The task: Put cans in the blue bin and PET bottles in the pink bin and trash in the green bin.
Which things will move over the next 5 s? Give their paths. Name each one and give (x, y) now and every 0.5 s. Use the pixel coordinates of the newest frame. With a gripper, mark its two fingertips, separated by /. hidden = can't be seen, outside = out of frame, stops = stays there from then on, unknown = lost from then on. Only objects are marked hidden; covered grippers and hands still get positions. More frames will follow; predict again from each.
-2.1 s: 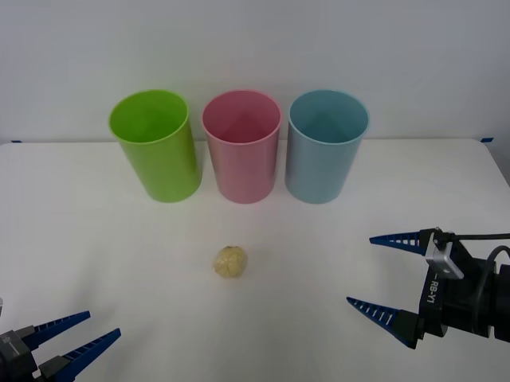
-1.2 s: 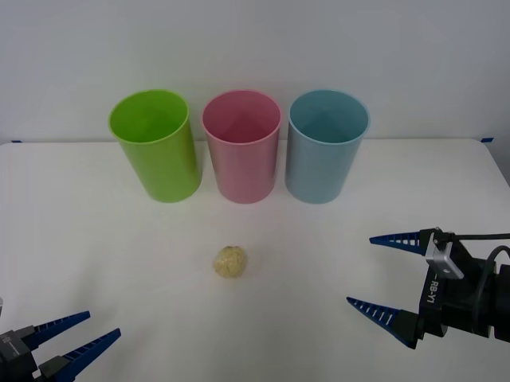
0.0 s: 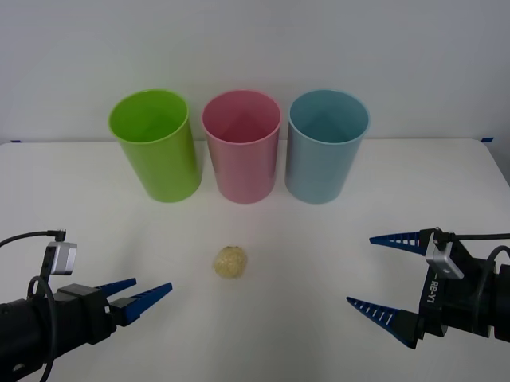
robot's left gripper: (166, 289)/(134, 284) (160, 279)/(126, 264) (188, 296)/(156, 275) (203, 287)/(173, 267) (219, 283)/(190, 261) (236, 266)/(207, 245) (241, 268)/(212, 246) (242, 272)/(213, 248) (245, 275)/(216, 251) (252, 278)/(223, 254) (246, 269)/(233, 258)

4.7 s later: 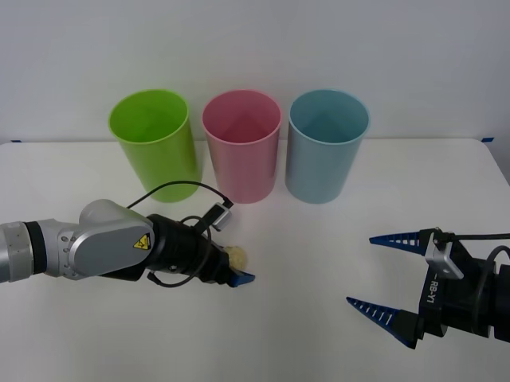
crumpled tan paper ball: (230, 262) (230, 260) (229, 259) (219, 261) (205, 264) (189, 254) (179, 220) (156, 176) (117, 129) (100, 93) (103, 74)
robot's left gripper: (252, 278)/(225, 255) (242, 264)/(236, 259) (242, 260)/(239, 257) (232, 259)/(229, 256) (219, 267)/(216, 263) (204, 256)/(201, 253) (195, 214)/(192, 212) (183, 168)/(180, 166) (136, 118)/(133, 117) (111, 77)/(107, 75) (115, 56)/(110, 55)

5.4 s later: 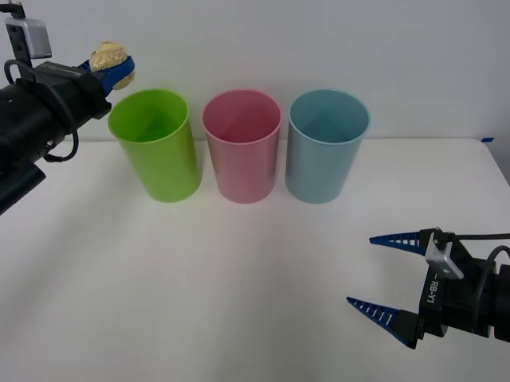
crumpled tan paper ball: (112, 67) (122, 72) (125, 83) (129, 92) (135, 101) (150, 130) hidden hidden hidden hidden hidden
robot's left gripper: (127, 57)/(123, 56) (137, 63)/(133, 62) (137, 79)/(133, 78) (144, 91)/(140, 90) (147, 91)/(138, 89) (162, 90)/(122, 81) (162, 86)/(122, 76) (163, 59)/(124, 51) (138, 43)/(102, 34) (97, 70)/(72, 64) (79, 140)/(59, 129)

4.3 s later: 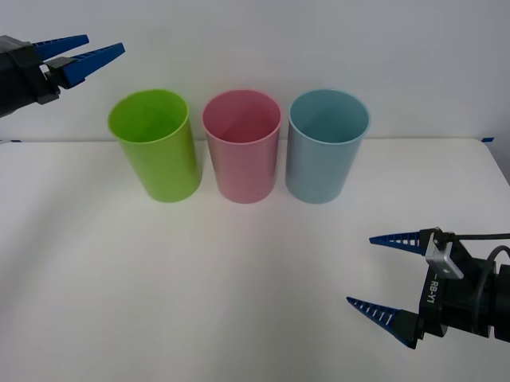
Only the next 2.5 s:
robot's left gripper: (116, 50)/(84, 40) (84, 102)/(61, 95) (91, 176)/(69, 165) (117, 226)/(90, 215) (127, 257)/(99, 247) (125, 270)/(96, 257)

